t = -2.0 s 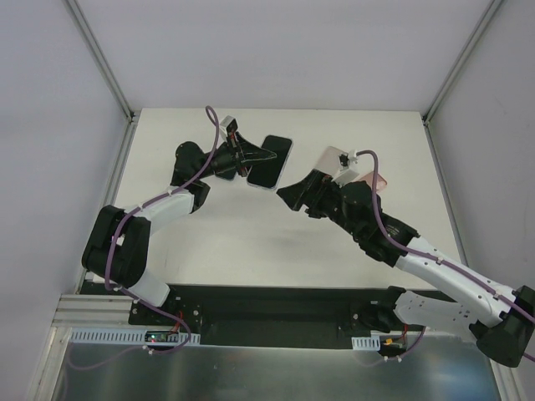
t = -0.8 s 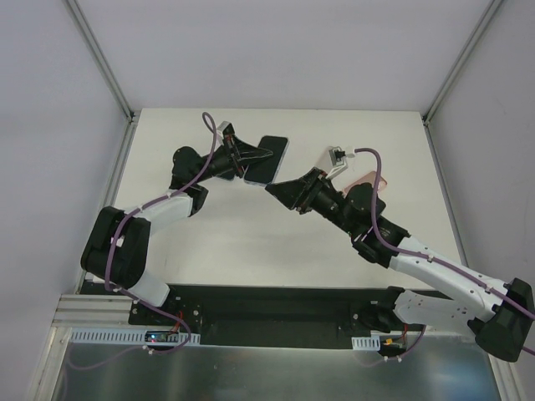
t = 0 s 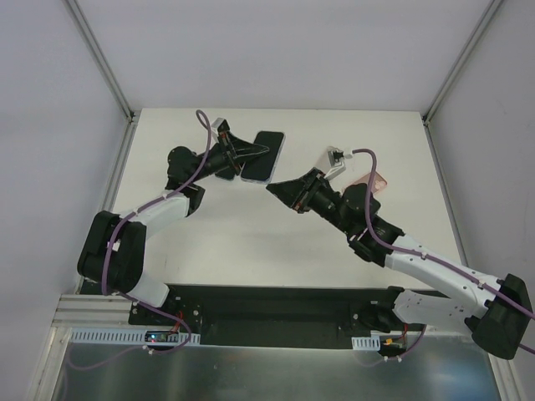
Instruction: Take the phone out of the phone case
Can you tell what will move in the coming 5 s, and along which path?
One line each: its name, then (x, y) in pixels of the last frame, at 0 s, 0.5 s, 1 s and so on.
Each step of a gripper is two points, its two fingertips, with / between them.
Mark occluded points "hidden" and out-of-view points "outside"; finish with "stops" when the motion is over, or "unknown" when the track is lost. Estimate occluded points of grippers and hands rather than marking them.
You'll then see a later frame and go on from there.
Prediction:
blue phone with black screen: (262, 156) (260, 157) (259, 157) (259, 157) (259, 158) (258, 157) (257, 157) (256, 157) (252, 154) (246, 148) (241, 143)
clear phone case: (262, 157) (260, 157) (259, 157) (259, 157) (259, 158) (258, 157) (257, 157) (256, 157) (252, 154) (246, 148) (241, 144)
robot's left gripper: (269, 150)/(268, 148) (265, 151)/(264, 149) (265, 150)/(264, 149) (265, 150)/(264, 149) (264, 151)/(263, 149) (263, 151)/(263, 149) (263, 151)/(263, 149) (262, 150)/(262, 148) (258, 147)/(257, 146) (249, 140)/(249, 138) (248, 139)/(248, 138)
robot's right gripper: (268, 185)/(271, 185) (271, 189)/(279, 191) (269, 187)/(279, 190) (268, 186)/(278, 188) (267, 186)/(277, 189) (267, 186)/(277, 188) (267, 184)/(276, 186) (265, 184)/(275, 187) (264, 179)/(273, 182) (259, 173)/(268, 178) (253, 167)/(262, 172)

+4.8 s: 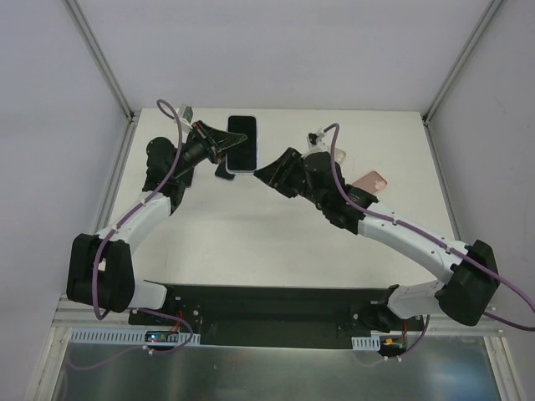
blue phone with black screen: (242, 144) (241, 141) (233, 141) (266, 169) (299, 196) (287, 211) (275, 209) (274, 212) (275, 218) (272, 219) (260, 217)
clear phone case: (242, 145) (241, 142) (233, 142) (267, 169) (301, 196) (289, 211) (277, 209) (276, 212) (277, 218) (274, 219) (263, 217)
robot's left gripper: (248, 139)/(248, 137) (248, 136)/(247, 134) (240, 136)/(239, 134) (265, 176)/(263, 158) (261, 195)/(269, 179) (261, 211)/(275, 196) (259, 217)/(273, 203) (255, 227)/(268, 214) (267, 223)/(271, 220) (269, 228)/(270, 228) (260, 228)/(260, 228)
robot's right gripper: (257, 172)/(266, 177) (247, 159)/(255, 164) (236, 156)/(237, 157) (268, 174)/(269, 175) (307, 206)/(309, 206) (291, 223)/(293, 223) (283, 219)/(285, 219) (280, 218)/(282, 218) (283, 225)/(285, 225) (274, 229)/(277, 228) (262, 228)/(265, 228)

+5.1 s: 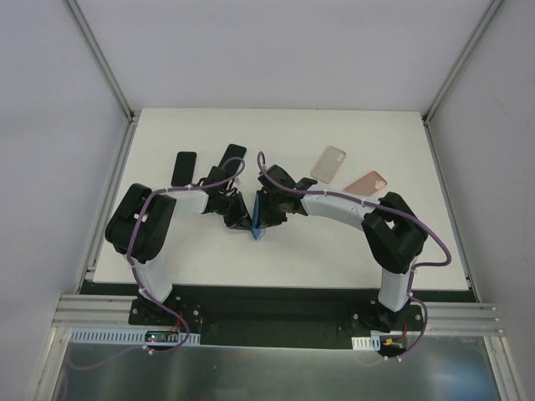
blue phone with black screen: (257, 216) (252, 215) (248, 216) (255, 217) (261, 221) (264, 226) (263, 227) (261, 227) stops
clear phone case: (259, 216) (254, 215) (250, 216) (258, 217) (263, 221) (266, 226) (265, 227) (264, 227) stops
robot's left gripper: (257, 229)/(258, 228) (242, 224)/(256, 215) (243, 221)/(257, 213) (243, 222)/(259, 216) (247, 220)/(262, 214) (253, 219)/(261, 216) (252, 218)/(259, 217) (251, 221)/(257, 219) (253, 222)/(259, 221) (250, 233)/(256, 232) (253, 233)/(254, 233)
robot's right gripper: (258, 227)/(260, 227) (257, 227)/(259, 227) (253, 227)/(255, 227) (260, 227)/(262, 227) (265, 234)/(267, 233) (267, 235)/(269, 234) (267, 234)/(269, 234) (263, 236)/(265, 236) (263, 237)/(265, 236) (259, 237)/(261, 236) (258, 236)/(260, 236)

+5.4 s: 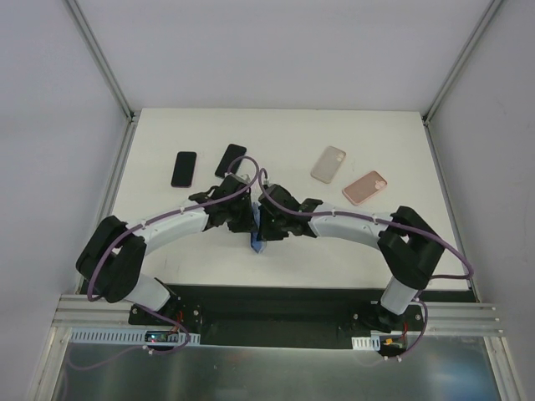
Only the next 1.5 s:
blue phone with black screen: (256, 227) (249, 233) (243, 233) (230, 206)
clear phone case: (259, 227) (270, 213) (285, 196) (311, 216)
robot's left gripper: (253, 233)/(255, 233) (240, 238)/(242, 237) (242, 236)/(243, 236) (228, 207)/(231, 207)
robot's right gripper: (260, 237)/(262, 237) (272, 225)/(275, 225) (289, 209)/(291, 209) (300, 215)/(324, 220)

